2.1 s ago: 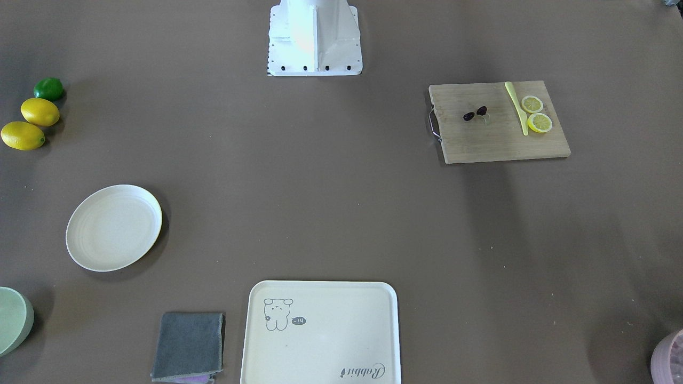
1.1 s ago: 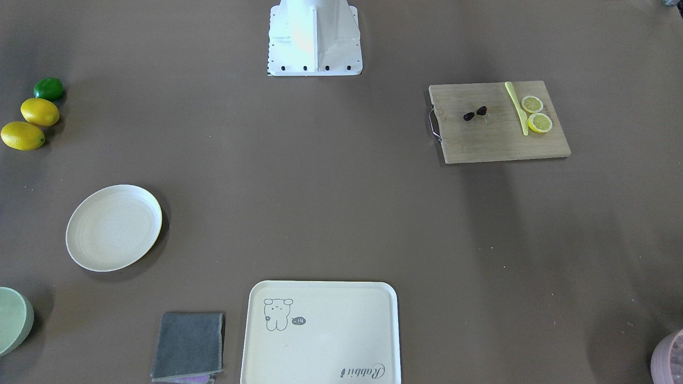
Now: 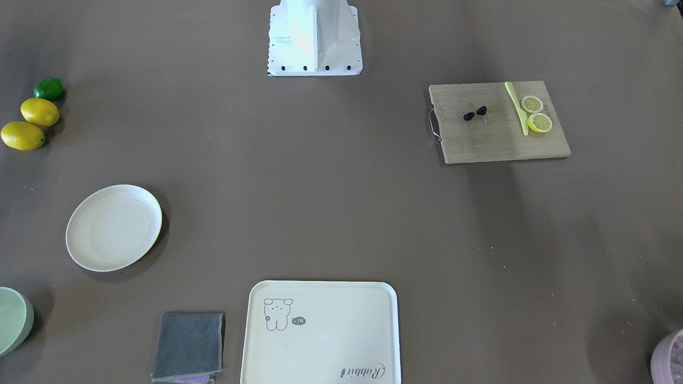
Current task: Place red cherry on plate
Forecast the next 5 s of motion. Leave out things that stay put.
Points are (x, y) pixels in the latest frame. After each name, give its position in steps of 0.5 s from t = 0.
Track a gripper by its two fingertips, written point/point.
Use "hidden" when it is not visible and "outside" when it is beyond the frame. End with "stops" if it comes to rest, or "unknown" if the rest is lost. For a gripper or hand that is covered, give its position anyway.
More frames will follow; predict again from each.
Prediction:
round white plate: (114, 227) (114, 227) (114, 227) (114, 227) (115, 227) (121, 224) (127, 220) (163, 206) (240, 178) (317, 150) (323, 145)
robot's left gripper: outside outside outside outside outside/(682, 104) outside/(681, 103) outside/(682, 104) outside/(669, 106) (634, 113)/(603, 110) (557, 110)/(528, 109) (511, 104)/(483, 102)
robot's right gripper: outside outside outside outside (53, 178)/(16, 192) (85, 210)/(56, 218) (84, 222)/(80, 222) (120, 220)/(118, 220) (222, 184)/(221, 185) (280, 150)/(279, 150) (287, 145)/(286, 145)

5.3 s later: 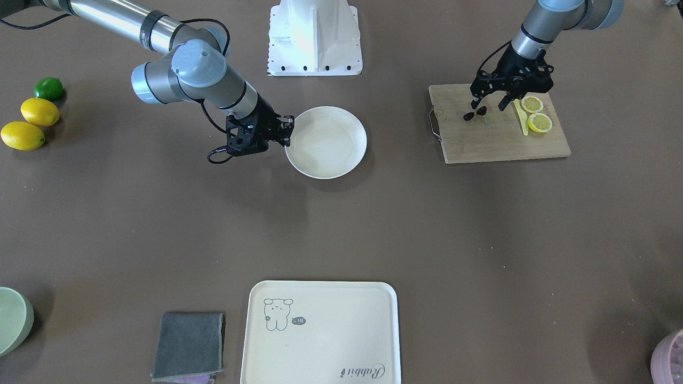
pair of dark red cherries: (476, 114) (476, 114) (457, 117) (405, 125) (353, 132) (318, 139) (315, 142) stops
robot's left gripper: (500, 110)/(474, 108) (493, 113)/(470, 111) (483, 115)/(475, 115) (452, 113)/(446, 112) (366, 126)/(361, 125) (319, 136)/(314, 135) (347, 139)/(316, 134) (421, 137)/(384, 131) (581, 130)/(540, 120) outside/(659, 111) outside
robot's right gripper: (288, 143)/(287, 143) (296, 143)/(278, 147) (301, 140)/(270, 147) (293, 143)/(262, 150) (214, 159)/(181, 167) (162, 165)/(129, 174) (134, 169)/(100, 179) (65, 172)/(28, 185) outside outside outside

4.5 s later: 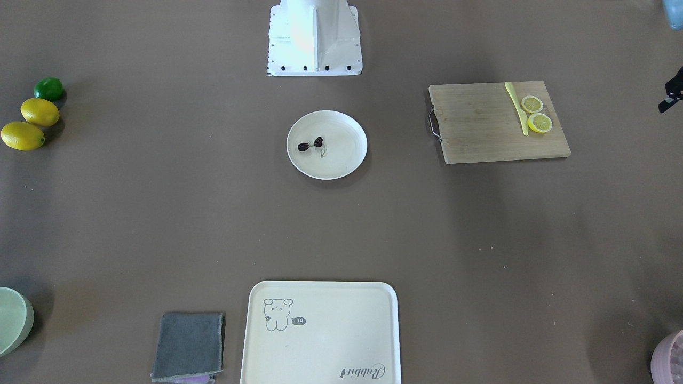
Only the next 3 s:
robot's left gripper: outside/(661, 111) outside outside outside outside/(681, 98) outside outside

